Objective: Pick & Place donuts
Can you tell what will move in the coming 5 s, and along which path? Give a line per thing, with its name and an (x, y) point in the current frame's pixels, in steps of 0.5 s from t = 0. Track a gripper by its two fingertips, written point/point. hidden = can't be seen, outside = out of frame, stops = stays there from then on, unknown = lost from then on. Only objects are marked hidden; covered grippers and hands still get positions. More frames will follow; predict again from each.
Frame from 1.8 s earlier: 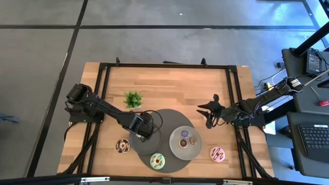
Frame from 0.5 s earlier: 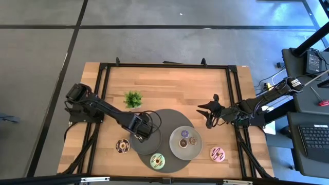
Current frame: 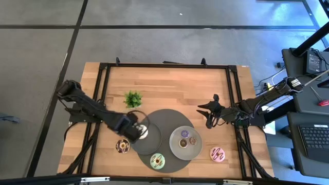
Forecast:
chocolate striped donut: (123, 146) (123, 146) (123, 146) (123, 146) (123, 146) (123, 146) (123, 146) (121, 145) (130, 144) (142, 143) (144, 144)
robot's left gripper: (127, 127)/(131, 132) (121, 143)/(124, 147) (117, 142)/(121, 145) (118, 142)/(122, 144) (118, 142)/(122, 144) (118, 143)/(121, 144) (119, 143)/(121, 144) (114, 141)/(115, 141) (136, 140)/(136, 140) (142, 141)/(142, 141) (142, 143)/(142, 143)

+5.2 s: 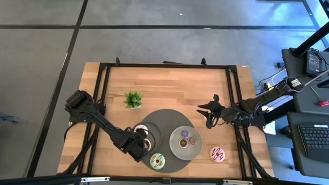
green drizzled donut: (157, 161) (157, 161) (157, 161) (157, 161) (157, 161) (158, 161) (158, 162) (159, 162) (158, 157) (156, 137) (155, 137)
robot's left gripper: (142, 143)/(142, 143) (141, 142)/(142, 144) (140, 139)/(143, 143) (153, 144)/(153, 150) (160, 155)/(158, 160) (163, 155)/(161, 160) (163, 156)/(162, 161) (163, 156)/(161, 160) (163, 157)/(163, 157) (157, 133)/(157, 134) (158, 133)/(158, 133)

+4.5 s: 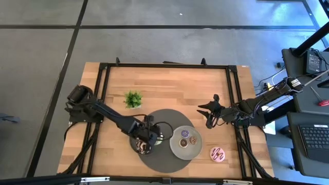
robot's left gripper: (157, 133)/(157, 134) (158, 133)/(158, 133) (157, 134)/(157, 134) (157, 133)/(157, 134) (157, 133)/(157, 135) (157, 131)/(157, 136) (156, 129)/(156, 135) (154, 128)/(154, 134) (153, 130)/(154, 135) (153, 128)/(153, 133) (149, 128)/(150, 134)

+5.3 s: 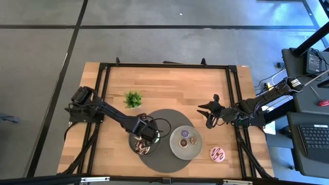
pink drizzled donut: (217, 154) (217, 154) (217, 154) (217, 154) (217, 154) (217, 154) (217, 154) (218, 154) (218, 154) (219, 154) (211, 147)
robot's left gripper: (149, 128)/(150, 133) (150, 127)/(151, 132) (151, 122)/(153, 127) (155, 117)/(157, 123) (157, 117)/(159, 122) (157, 117)/(159, 122) (157, 117)/(159, 122) (157, 117)/(159, 122) (157, 117)/(159, 122) (157, 116)/(159, 121) (152, 126)/(154, 131)
robot's right gripper: (197, 110)/(198, 107) (195, 114)/(196, 110) (203, 132)/(203, 128) (214, 150)/(214, 146) (217, 152)/(217, 149) (217, 151)/(217, 149) (218, 155)/(218, 148) (215, 151)/(215, 144) (217, 152)/(217, 146) (220, 151)/(220, 151) (209, 141)/(209, 140)

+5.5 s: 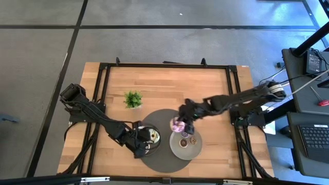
pink drizzled donut: (178, 124) (168, 121) (168, 121) (168, 119) (168, 119) (168, 119) (168, 119) (167, 119) (162, 122) (151, 139) (146, 141)
robot's left gripper: (148, 137)/(148, 143) (146, 140)/(146, 146) (148, 136)/(149, 142) (154, 126)/(156, 132) (168, 119)/(170, 124) (168, 112)/(170, 116) (166, 112)/(168, 116) (167, 114)/(168, 116) (162, 117)/(163, 117) (152, 135)/(152, 137) (148, 135)/(148, 136)
robot's right gripper: (178, 120)/(178, 120) (168, 118)/(168, 118) (168, 118)/(168, 116) (172, 116)/(173, 111) (190, 127)/(191, 122) (200, 126)/(202, 122) stops

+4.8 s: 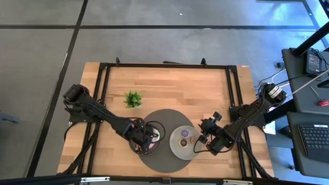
robot's left gripper: (149, 137)/(149, 138) (148, 133)/(148, 135) (146, 131)/(147, 135) (144, 129)/(145, 134) (146, 121)/(147, 127) (160, 127)/(160, 133) (155, 123)/(154, 128) (137, 110)/(137, 114) (129, 102)/(129, 107) (129, 98)/(129, 102) (129, 97)/(130, 102)
robot's right gripper: (198, 124)/(201, 120) (198, 125)/(201, 121) (198, 125)/(201, 121) (197, 126)/(199, 122) (198, 122)/(200, 118) (195, 124)/(195, 119) (196, 122)/(196, 117) (199, 121)/(198, 116) (203, 115)/(202, 110) (204, 109)/(204, 104) (206, 105)/(206, 100)

